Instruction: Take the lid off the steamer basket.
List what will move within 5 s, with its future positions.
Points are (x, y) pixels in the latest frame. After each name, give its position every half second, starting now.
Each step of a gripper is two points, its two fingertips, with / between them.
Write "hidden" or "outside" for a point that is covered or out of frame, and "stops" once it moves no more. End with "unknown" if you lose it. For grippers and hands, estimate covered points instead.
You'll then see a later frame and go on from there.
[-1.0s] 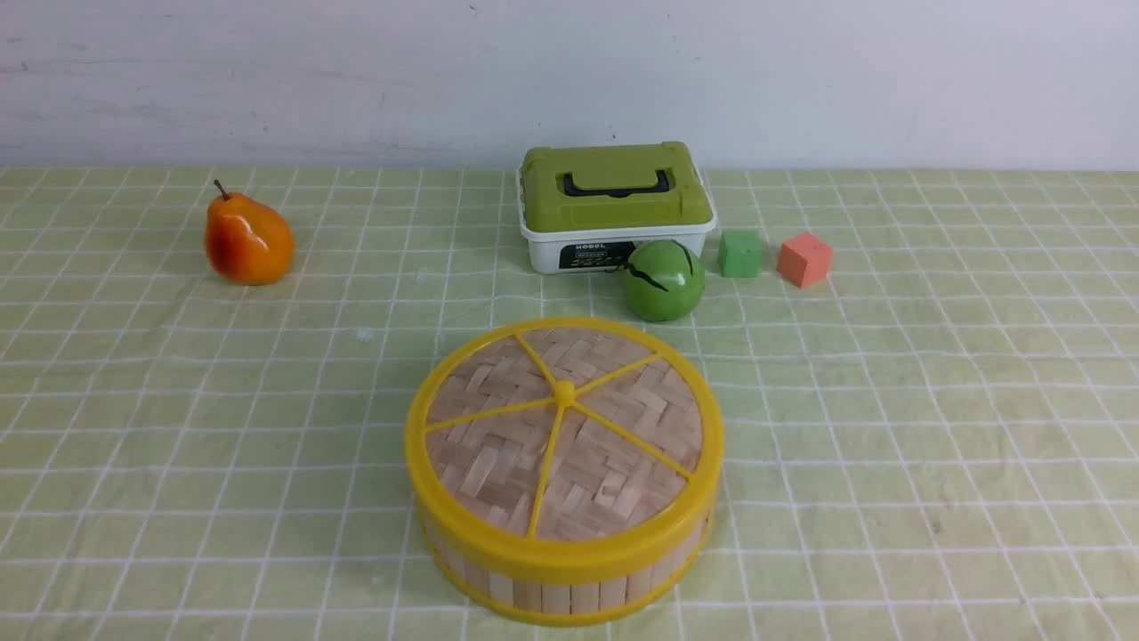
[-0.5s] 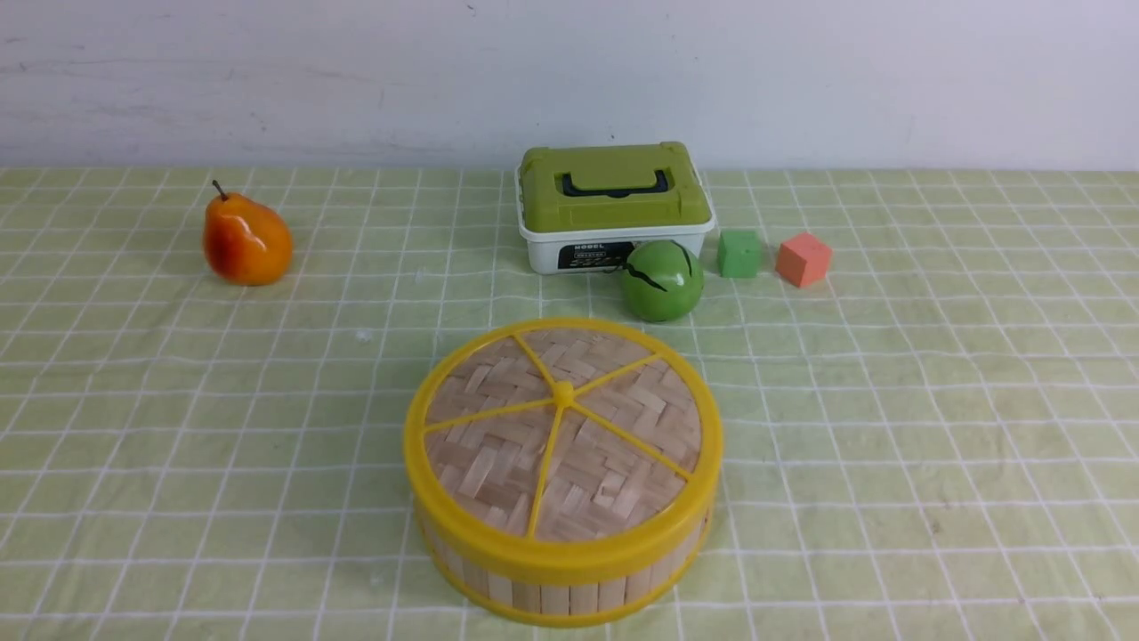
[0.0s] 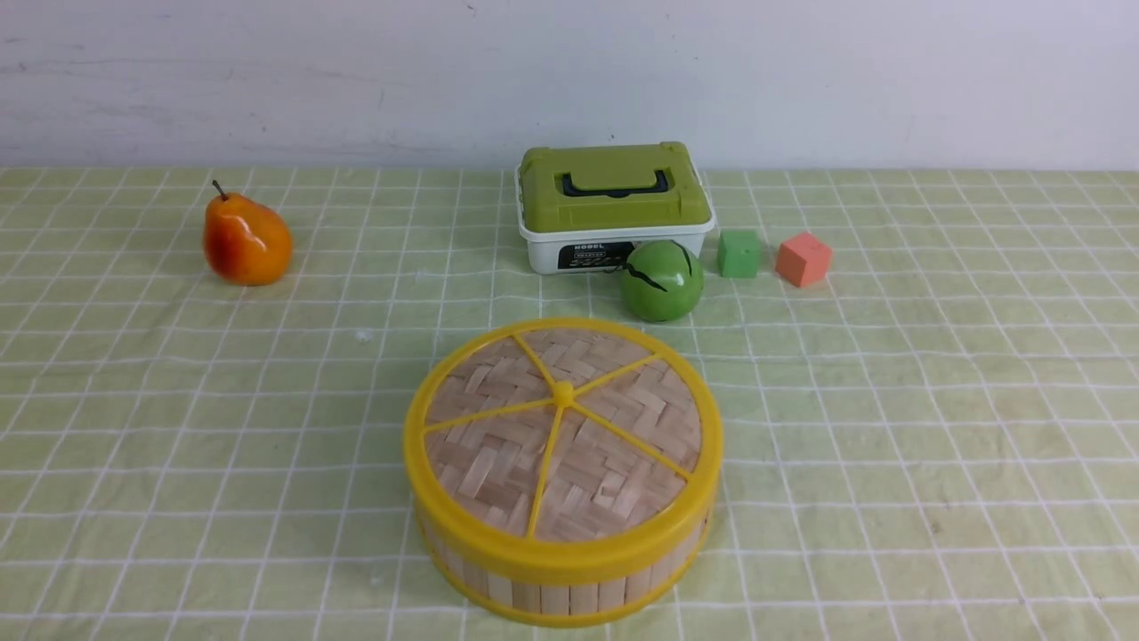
woven steamer lid with yellow rim: (564, 442) (564, 442) (564, 442) (564, 442) (564, 442) (564, 442) (564, 442) (575, 436) (671, 409) (951, 374) (909, 493)
robot's right gripper: outside outside outside outside outside (935, 365)/(937, 363) (584, 362)/(606, 344) (510, 400)/(547, 375) (574, 308)/(585, 301) (923, 317)/(937, 316) (877, 417)/(905, 416)

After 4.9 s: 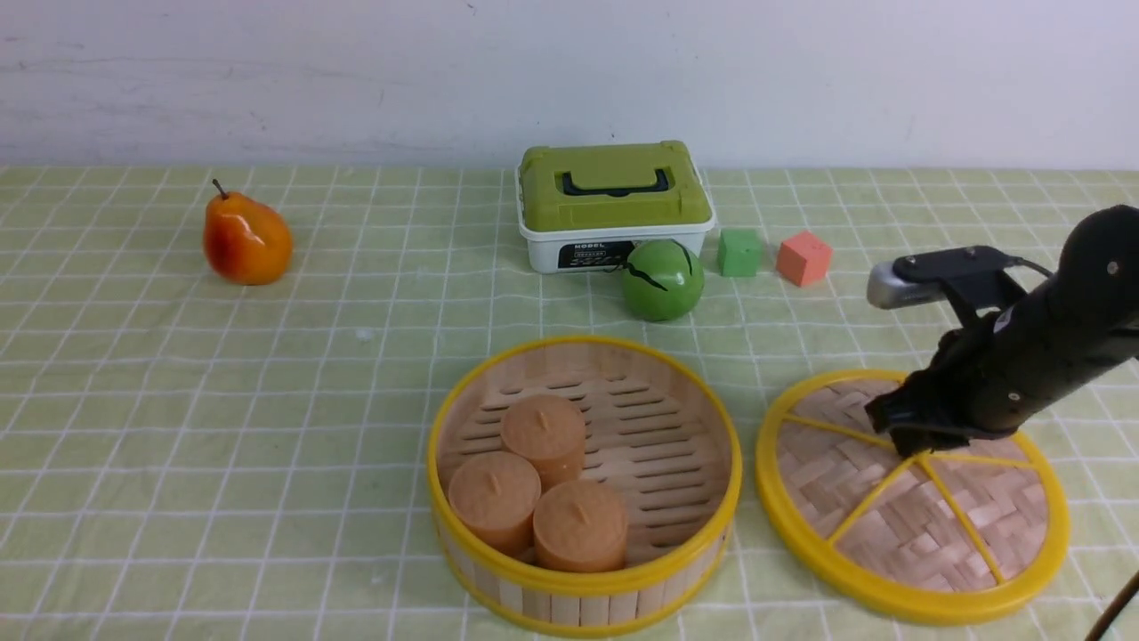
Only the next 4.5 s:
robot's right gripper: (883, 424)/(899, 423) (959, 242)/(1029, 240) outside outside outside outside stops

